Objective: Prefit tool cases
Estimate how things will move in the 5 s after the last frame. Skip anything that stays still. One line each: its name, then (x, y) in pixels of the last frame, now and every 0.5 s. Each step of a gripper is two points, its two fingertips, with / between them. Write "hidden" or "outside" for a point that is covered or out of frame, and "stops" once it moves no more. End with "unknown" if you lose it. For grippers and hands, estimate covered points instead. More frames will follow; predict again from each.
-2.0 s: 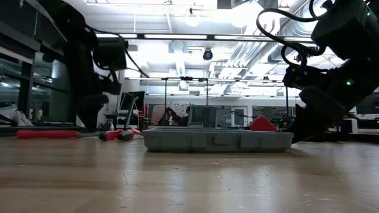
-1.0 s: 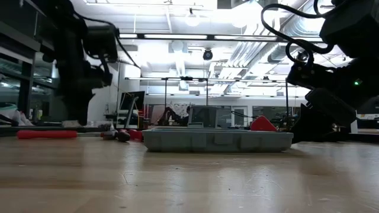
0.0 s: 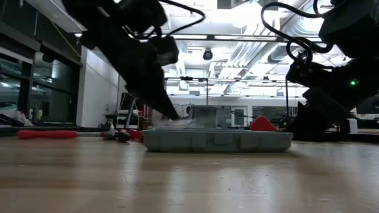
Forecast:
gray plastic tool case: (217, 140) (217, 140) (217, 140) (215, 140) (205, 140) (204, 140) (208, 140) (209, 140) (210, 140) (211, 140) (213, 140)
robot's left gripper: (176, 118)/(176, 118) (178, 129)/(178, 129) (181, 93)/(181, 93) (156, 87)/(156, 87) (152, 94)/(152, 94) (152, 94)/(152, 94) (169, 136)/(169, 136) (172, 134)/(172, 134) (175, 119)/(175, 119) (171, 135)/(171, 135) (171, 135)/(171, 135)
robot's right gripper: (281, 139)/(281, 139) (281, 139)/(281, 139) (246, 105)/(246, 105) (208, 120)/(208, 120) (194, 140)/(194, 140) (191, 135)/(191, 135) (191, 131)/(191, 131) (193, 132)/(193, 132) (192, 130)/(192, 130) (185, 124)/(185, 124) (188, 141)/(188, 141)

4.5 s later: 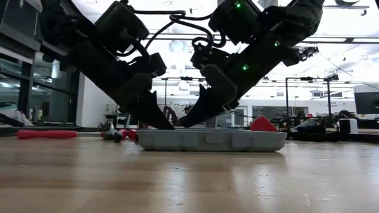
red-handled hammer: (65, 134) (65, 134) (65, 134) (65, 134) (65, 134) (65, 134) (64, 135) (64, 135) (68, 128) (103, 109) (174, 88)
robot's left gripper: (171, 135)/(171, 135) (171, 135)/(171, 135) (172, 125)/(172, 125) (161, 97)/(161, 97) (124, 114)/(124, 114) (97, 125)/(97, 127) (100, 129)/(100, 132) (98, 144)/(99, 145) (97, 135)/(97, 136) (139, 98)/(139, 97) (213, 69)/(214, 69)
robot's right gripper: (185, 124)/(185, 124) (188, 141)/(188, 141) (188, 128)/(188, 128) (193, 100)/(193, 100) (226, 88)/(226, 88) (245, 93)/(245, 93) (249, 94)/(249, 94) (249, 94)/(249, 94) (255, 92)/(255, 92) (259, 91)/(259, 91) (259, 62)/(259, 62)

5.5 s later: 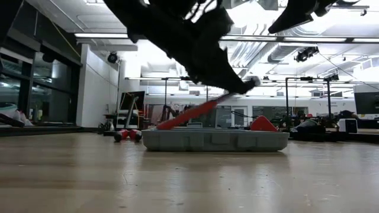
gray plastic tool case: (215, 140) (205, 140) (204, 140) (203, 140) (203, 140) (202, 140) (206, 140) (212, 140) (210, 140) (207, 140) (207, 140)
red-handled hammer: (208, 105) (207, 121) (199, 127) (195, 131) (195, 133) (195, 135) (200, 135) (205, 135) (203, 135) (200, 135) (200, 135)
robot's left gripper: (245, 89)/(246, 88) (241, 113)/(242, 113) (240, 114)/(242, 114) (232, 110)/(233, 110) (181, 96)/(181, 96) (163, 102)/(163, 103) (175, 103)/(175, 104) (181, 141)/(181, 142) (184, 129)/(184, 130) (176, 71)/(176, 70) (151, 93)/(152, 94)
robot's right gripper: (271, 30)/(271, 30) (271, 31)/(271, 31) (271, 32)/(271, 32) (266, 56)/(266, 56) (231, 113)/(231, 113) (226, 134)/(226, 134) (225, 92)/(225, 92) (219, 132)/(219, 132) (217, 112)/(217, 112) (230, 75)/(230, 75) (241, 66)/(241, 66)

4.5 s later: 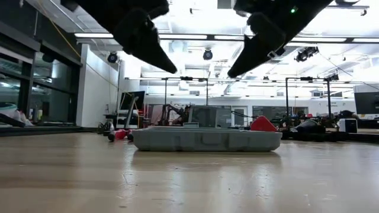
gray plastic tool case: (207, 140) (207, 140) (207, 140) (207, 140) (207, 140) (207, 140) (207, 140) (207, 140) (207, 140) (207, 140) (218, 141)
robot's left gripper: (176, 71)/(176, 70) (151, 93)/(152, 94) (142, 114)/(143, 115) (144, 113)/(145, 113) (146, 110)/(147, 110) (163, 91)/(164, 91) (164, 93)/(165, 93) (163, 96)/(164, 96) (162, 99)/(163, 99) (167, 120)/(169, 121) (182, 130)/(184, 130)
robot's right gripper: (230, 75)/(230, 75) (241, 66)/(241, 66) (243, 71)/(243, 71) (237, 92)/(237, 92) (219, 81)/(219, 81) (243, 3)/(243, 3) (281, 12)/(281, 12) (282, 30)/(282, 30) (283, 37)/(283, 37) (283, 56)/(283, 56) (283, 58)/(283, 58)

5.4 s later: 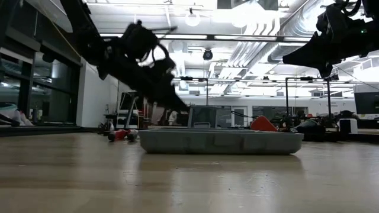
robot's left gripper: (188, 109)/(189, 109) (160, 99)/(161, 98) (151, 120)/(153, 116) (141, 128)/(144, 124) (141, 129)/(144, 123) (135, 135)/(138, 129) (138, 134)/(141, 127) (136, 134)/(139, 127) (136, 134)/(139, 127) (136, 139)/(137, 136) (140, 139)/(141, 137)
robot's right gripper: (283, 59)/(283, 59) (284, 60)/(284, 60) (284, 61)/(284, 61) (285, 65)/(285, 65) (285, 66)/(285, 66) (285, 66)/(285, 66) (285, 66)/(285, 66) (286, 67)/(286, 67) (286, 67)/(286, 67) (288, 72)/(288, 72) (287, 74)/(287, 74)

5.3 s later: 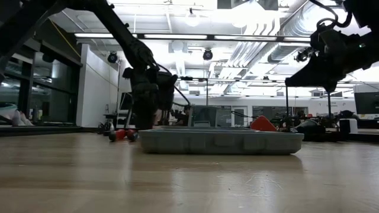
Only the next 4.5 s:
gray plastic tool case: (220, 141) (221, 141) (227, 142) (228, 142) (228, 142) (226, 143) (225, 143) (248, 145) (255, 146) (255, 146)
robot's left gripper: (149, 138)/(149, 138) (152, 127)/(152, 127) (163, 125)/(163, 125) (175, 123)/(175, 123) (170, 124)/(170, 124) (166, 128)/(166, 128) (174, 127)/(174, 127) (169, 136)/(169, 136) (150, 133)/(150, 133) (165, 134)/(165, 134)
robot's right gripper: (287, 83)/(287, 83) (281, 85)/(281, 85) (270, 99)/(270, 99) (246, 129)/(246, 129) (250, 121)/(250, 121) (233, 101)/(233, 101) (228, 102)/(228, 102) (228, 102)/(228, 102) (226, 98)/(226, 98) (226, 98)/(226, 98)

